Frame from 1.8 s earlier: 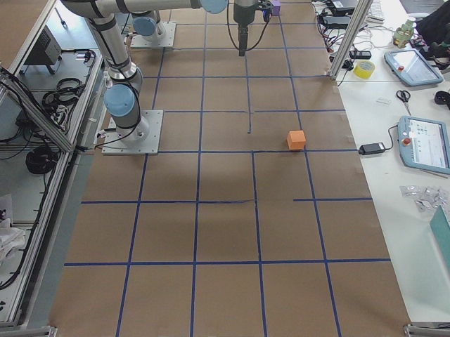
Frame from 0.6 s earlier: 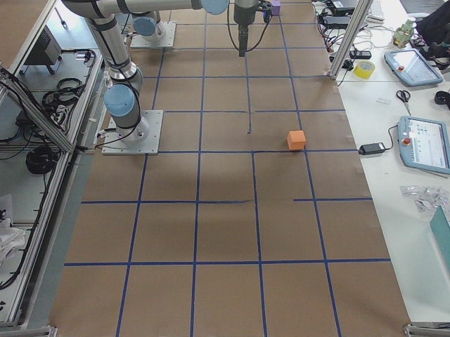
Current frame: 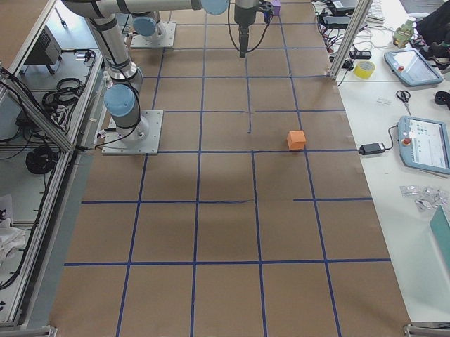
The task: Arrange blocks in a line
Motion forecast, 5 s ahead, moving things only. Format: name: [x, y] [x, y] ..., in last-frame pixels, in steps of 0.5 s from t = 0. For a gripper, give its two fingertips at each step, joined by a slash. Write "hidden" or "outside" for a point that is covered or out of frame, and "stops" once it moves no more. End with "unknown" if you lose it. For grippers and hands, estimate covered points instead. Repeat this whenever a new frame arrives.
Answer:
orange block: [296, 140] [296, 140] [296, 140] [296, 140] [296, 140] [296, 140] [297, 140] [296, 138] [291, 116] [286, 94] [280, 73]
robot's right gripper: [242, 43]/[242, 57] [247, 55]/[246, 68] [267, 80]/[270, 93] [281, 105]/[287, 120] [289, 121]/[295, 136] [291, 128]/[296, 143] [292, 132]/[297, 146] [293, 134]/[297, 147] [296, 131]/[299, 140] [292, 100]/[293, 108] [280, 72]/[280, 79]

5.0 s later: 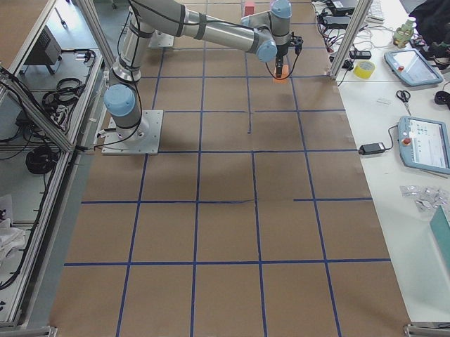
robot's left gripper: outside outside outside outside outside outside outside outside outside outside outside/[263, 2]
robot's right gripper: [281, 72]/[280, 80] [276, 64]/[276, 71] [274, 63]/[275, 70] [276, 65]/[278, 72] [277, 66]/[278, 72] [277, 65]/[278, 73] [276, 53]/[278, 65] [276, 45]/[279, 56] [272, 46]/[275, 59] [266, 46]/[269, 60] [260, 42]/[264, 56]

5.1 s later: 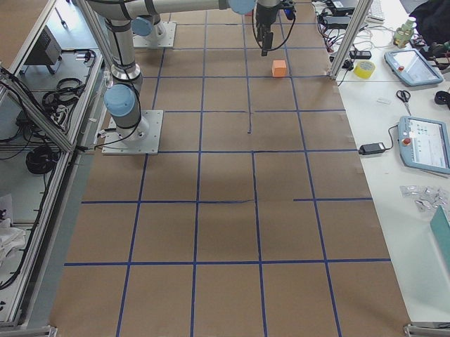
orange block: [279, 68] [279, 68] [279, 68] [279, 68] [280, 63] [281, 58] [281, 55] hidden hidden hidden hidden
robot's left gripper: [264, 5]/[267, 11] [272, 32]/[275, 40] [279, 49]/[281, 58] [280, 60]/[282, 69] [281, 66]/[283, 73] [283, 63]/[283, 69] [284, 36]/[285, 42] [276, 11]/[277, 16] [268, 3]/[268, 7] stops
robot's right gripper: [260, 42]/[264, 56] [258, 42]/[262, 56] [251, 44]/[255, 57] [256, 39]/[260, 52] [252, 38]/[256, 51] [249, 37]/[253, 51] stops

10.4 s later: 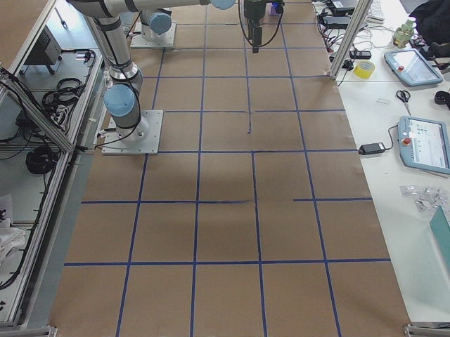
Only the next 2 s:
robot's left gripper: [262, 6]/[263, 11] outside outside outside outside

